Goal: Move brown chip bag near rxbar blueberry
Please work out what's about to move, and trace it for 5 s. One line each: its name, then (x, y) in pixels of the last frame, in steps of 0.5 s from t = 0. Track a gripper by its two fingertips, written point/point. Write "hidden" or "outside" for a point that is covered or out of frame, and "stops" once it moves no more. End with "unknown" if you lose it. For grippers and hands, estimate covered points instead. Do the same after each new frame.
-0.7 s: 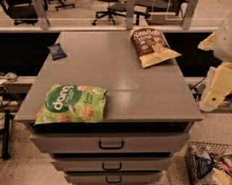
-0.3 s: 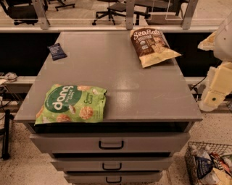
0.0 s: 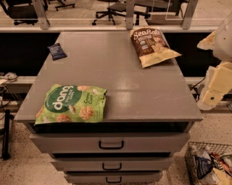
brown chip bag: (152, 48) (152, 48) (152, 48) (152, 48) (152, 48) (152, 48) (152, 47) (150, 47) (149, 46) (150, 43) (156, 36)
robot gripper: (203, 107)/(198, 46) (188, 90)/(192, 38) (173, 74)/(185, 30) (159, 61)/(177, 25) (150, 58)/(167, 29) (145, 57)/(161, 33) (144, 57)/(159, 35) (146, 51)/(151, 44) (146, 50)/(148, 46) (147, 45)/(149, 42) (151, 30)/(153, 27)

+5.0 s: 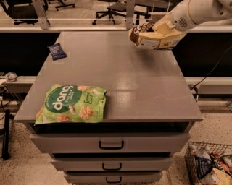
brown chip bag: (156, 36) (152, 34) (142, 32) (130, 31) (119, 32) (105, 34) (92, 38) (88, 39) (83, 41) (80, 42) (79, 44)
robot gripper: (151, 30)/(153, 27) (148, 28)/(149, 25) (138, 26)/(140, 23) (127, 25)/(129, 22) (115, 26)/(117, 23) (102, 29)/(104, 26) (90, 32)/(92, 29) (85, 35)/(87, 32) (80, 38)/(83, 35) (76, 43)/(80, 36) (77, 52)/(89, 25)

